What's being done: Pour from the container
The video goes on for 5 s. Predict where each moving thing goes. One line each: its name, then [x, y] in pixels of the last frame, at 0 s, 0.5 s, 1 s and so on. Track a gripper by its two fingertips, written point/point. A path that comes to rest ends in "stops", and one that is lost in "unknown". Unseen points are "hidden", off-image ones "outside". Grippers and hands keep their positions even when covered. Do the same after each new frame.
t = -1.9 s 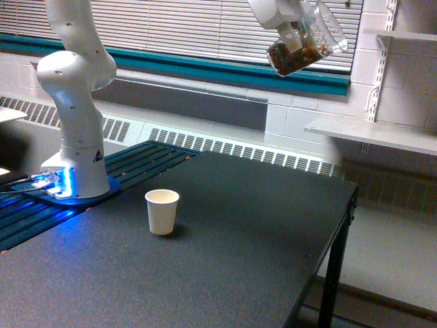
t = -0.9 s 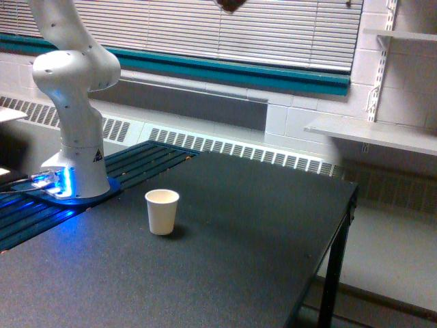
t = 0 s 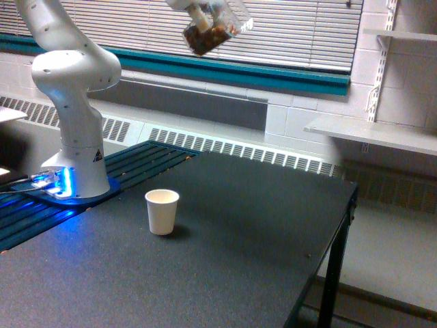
clear glass container: [217, 26] [205, 42] [198, 60] [188, 67] [178, 73] [171, 78] [167, 84] [165, 89] [164, 93] [159, 94] [154, 94]
brown pellets: [206, 39] [195, 57] [187, 72] [178, 77] [170, 82] [163, 87] [159, 91] [158, 96] [158, 99] [156, 100] [151, 100]
gripper: [214, 34]/[216, 34] [203, 52]/[205, 52] [196, 69]/[197, 69] [186, 75]/[187, 75] [176, 82]/[178, 82] [168, 87]/[170, 87] [165, 91]/[167, 90] [163, 98]/[165, 97] [162, 101]/[164, 100] [158, 101]/[160, 100] [152, 100]/[154, 99]

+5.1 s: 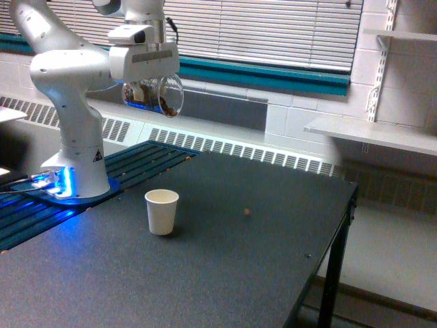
clear glass container: [153, 94] [147, 94] [143, 95] [140, 96] [139, 99] [139, 100] [138, 100] [137, 101] [136, 103] [135, 105] [135, 107]
brown pellets: [150, 100] [145, 100] [140, 101] [138, 102] [137, 105] [137, 107] [136, 108] [135, 109] [134, 112] [133, 113] [133, 116]
gripper: [151, 100]/[153, 99] [145, 100]/[147, 99] [140, 101]/[142, 100] [138, 102]/[140, 102] [136, 104]/[139, 104] [136, 105]/[139, 105] [136, 106]/[138, 105] [135, 106]/[137, 106] [133, 108]/[136, 108] [132, 109]/[135, 109] [131, 112]/[134, 112]

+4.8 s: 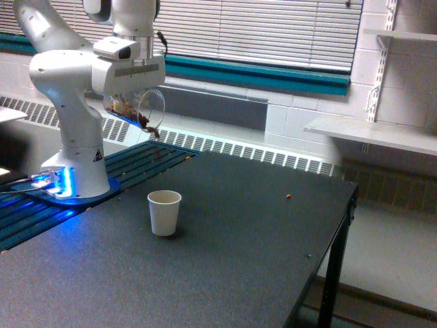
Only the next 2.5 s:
clear glass container: [135, 106] [135, 109] [135, 112] [136, 115] [136, 119] [136, 121]
brown pellets: [132, 114] [134, 120] [136, 125] [139, 130] [145, 138] [150, 144]
gripper: [132, 111]/[134, 110] [132, 114]/[134, 114] [132, 117]/[134, 116] [133, 120]/[136, 119] [134, 122]/[136, 121] [133, 125]/[136, 124]

